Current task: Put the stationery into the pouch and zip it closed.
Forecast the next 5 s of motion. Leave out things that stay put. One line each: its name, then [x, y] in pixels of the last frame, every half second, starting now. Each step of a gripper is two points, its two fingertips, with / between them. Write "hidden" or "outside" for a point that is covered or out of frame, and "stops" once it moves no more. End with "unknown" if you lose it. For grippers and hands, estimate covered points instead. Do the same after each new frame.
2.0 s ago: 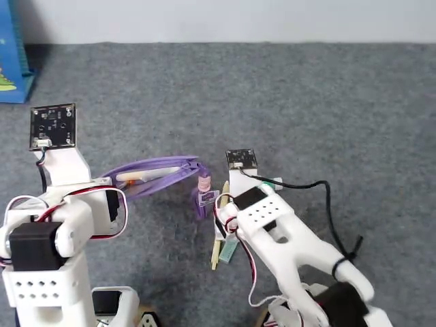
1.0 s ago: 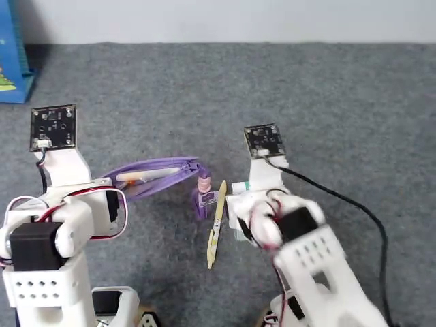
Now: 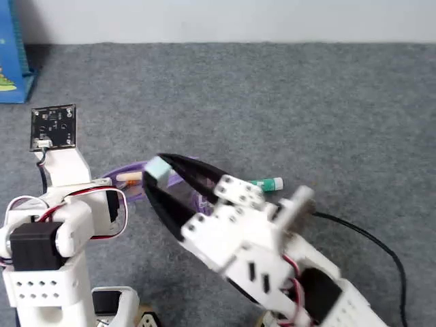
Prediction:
purple mesh zipper pouch: [151, 178] [151, 178] [151, 179] [151, 182] [151, 183] [151, 183] [151, 183] [151, 183] [151, 179] [150, 171] [150, 168]
teal eraser: [159, 172] [152, 168] [145, 169] [137, 184] [136, 184] [136, 184] [136, 184] [136, 184] [136, 183] [135, 179] [135, 177]
green and white glue stick: [258, 186] [258, 186] [258, 186] [258, 186] [258, 186] [258, 186] hidden hidden hidden [249, 176] [222, 154]
left gripper: [99, 185]/[105, 189] [99, 185]/[105, 189] [99, 185]/[105, 189] [99, 186]/[105, 189] [99, 186]/[105, 189] [99, 186]/[105, 189] [99, 186]/[105, 189] [99, 186]/[105, 189] [99, 182]/[105, 185] [100, 172]/[106, 175] [103, 166]/[108, 169]
right gripper: [144, 172]/[159, 155] [139, 166]/[153, 150] [141, 162]/[157, 145] [192, 176]/[219, 158] [243, 192]/[268, 177] [247, 196]/[262, 175] [245, 194]/[254, 178] [249, 188]/[256, 174] [248, 178]/[259, 164] [231, 167]/[248, 155] [206, 136]/[232, 129]

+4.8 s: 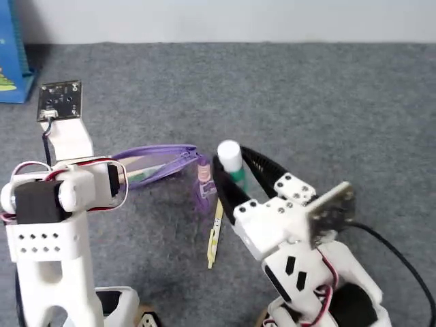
green and white glue stick: [234, 172] [203, 128] [165, 129] [153, 133] [143, 167] [140, 176] stops
yellow pen: [217, 224] [217, 224] [217, 224] [217, 224] [217, 224] [217, 224] [216, 223] [215, 222] [214, 221] [217, 221] [233, 223]
right gripper: [215, 156]/[240, 146] [191, 107]/[219, 104] [153, 106]/[178, 105] [137, 114]/[160, 110] [154, 132]/[173, 121] [219, 157]/[231, 154] [226, 175]/[240, 174] [216, 191]/[234, 190] [214, 193]/[227, 192] [216, 192]/[224, 192] [231, 189]/[239, 189]

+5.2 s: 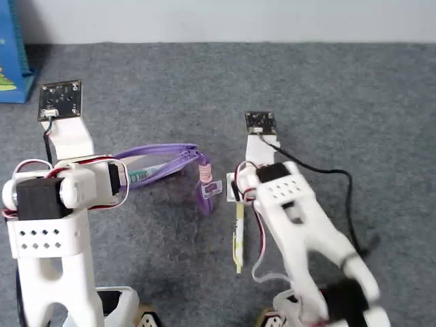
purple mesh zipper pouch: [150, 168] [150, 168] [150, 168] [150, 168] [150, 168] [150, 168] [150, 168] [150, 168] [150, 168] [151, 167] [188, 172]
yellow pen: [240, 223] [235, 202] [202, 169] [168, 133] [155, 138] [150, 165] [143, 173] [138, 177] [138, 177] [139, 177] [179, 183]
left gripper: [104, 166]/[109, 169] [104, 166]/[109, 169] [104, 166]/[109, 169] [104, 166]/[109, 169] [104, 166]/[109, 169] [104, 166]/[109, 169] [104, 166]/[109, 169] [104, 166]/[109, 169] [104, 166]/[110, 169] [104, 166]/[110, 169] [151, 154]/[171, 162]
right gripper: [236, 188]/[245, 187] [230, 165]/[241, 162] [201, 138]/[214, 131] [168, 107]/[183, 98] [154, 121]/[167, 112] [161, 159]/[176, 148] [187, 163]/[212, 150] [201, 164]/[230, 151] [196, 163]/[223, 152] [211, 162]/[225, 159] [215, 195]/[227, 190]

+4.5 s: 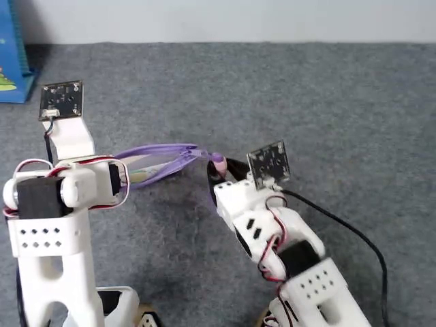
purple mesh zipper pouch: [151, 167] [188, 172] [226, 177] [250, 181] [266, 184] [276, 183] [286, 183] [285, 183] [270, 184] [263, 198] [271, 191]
green and white glue stick: [142, 175] hidden hidden hidden hidden hidden hidden hidden hidden [249, 217] [262, 209]
yellow pen: [139, 177] [179, 183] [219, 189] hidden hidden hidden hidden hidden hidden hidden hidden
left gripper: [104, 166]/[110, 169] [151, 154]/[171, 162] [198, 142]/[232, 155] [209, 119]/[252, 138] [199, 115]/[246, 138] [174, 142]/[220, 166] [149, 169]/[194, 193] [131, 188]/[175, 212] [121, 195]/[165, 216] [119, 198]/[161, 219] [119, 198]/[161, 219]
right gripper: [211, 162]/[225, 159] [215, 195]/[227, 190] [219, 228]/[229, 221] [222, 232]/[233, 226] [233, 215]/[244, 211] [254, 178]/[268, 176] [274, 140]/[292, 140] [276, 135]/[294, 135] [249, 179]/[264, 174] [250, 191]/[263, 186] [268, 156]/[286, 155]

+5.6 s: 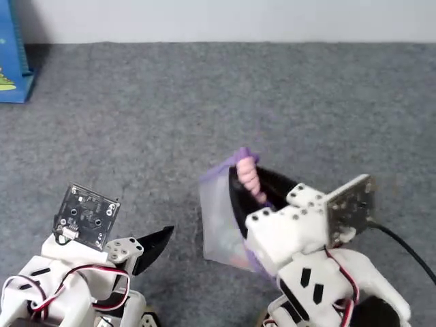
purple mesh zipper pouch: [247, 213] [244, 226] [238, 218] [229, 178] [233, 114] [223, 140] [214, 166] [206, 182] [204, 187] [205, 210] [201, 226]
teal eraser: hidden hidden [218, 233] [216, 211] [217, 142] hidden hidden hidden hidden hidden hidden
green and white glue stick: hidden hidden [242, 245] [240, 213] [236, 147] hidden hidden hidden hidden hidden hidden
yellow pen: hidden hidden [245, 234] [245, 198] [238, 135] hidden hidden hidden hidden hidden hidden
white and peach marker: [218, 213] [217, 222] [215, 217] [210, 198] [213, 129] hidden hidden hidden hidden hidden hidden
left gripper: [118, 198]/[174, 225] [118, 198]/[174, 225] [108, 207]/[170, 235] [97, 213]/[161, 233] [97, 213]/[161, 233] [97, 213]/[158, 231] [97, 213]/[156, 230] [102, 214]/[161, 235] [112, 213]/[176, 246] [114, 205]/[178, 239] [112, 207]/[176, 240]
right gripper: [232, 167]/[250, 165] [223, 224]/[238, 217] [238, 181]/[257, 178] [236, 112]/[251, 110] [222, 56]/[239, 53] [201, 102]/[216, 98] [181, 149]/[194, 143] [171, 178]/[184, 170] [179, 186]/[193, 177] [184, 212]/[198, 202] [172, 196]/[189, 186]

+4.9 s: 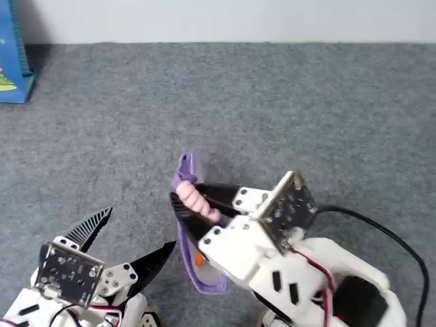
purple mesh zipper pouch: [199, 225] [208, 230] [205, 228] [202, 226] [195, 219] [188, 213] [195, 222] [201, 230] [198, 228] [196, 226] [189, 234]
green and white glue stick: hidden hidden hidden [220, 218] [211, 207] [202, 195] hidden hidden hidden hidden hidden
left gripper: [112, 207]/[176, 240] [111, 206]/[176, 237] [125, 208]/[178, 254] [137, 209]/[179, 265] [137, 210]/[180, 252] [138, 211]/[181, 240] [149, 216]/[181, 250] [158, 220]/[181, 260] [157, 221]/[182, 267] [155, 221]/[183, 274] [139, 220]/[176, 266]
right gripper: [172, 193]/[189, 183] [171, 210]/[187, 198] [157, 240]/[172, 227] [150, 262]/[164, 248] [166, 250]/[181, 236] [182, 238]/[198, 223] [173, 256]/[185, 240] [163, 268]/[173, 253] [150, 262]/[162, 246] [138, 255]/[151, 240] [144, 244]/[158, 229]

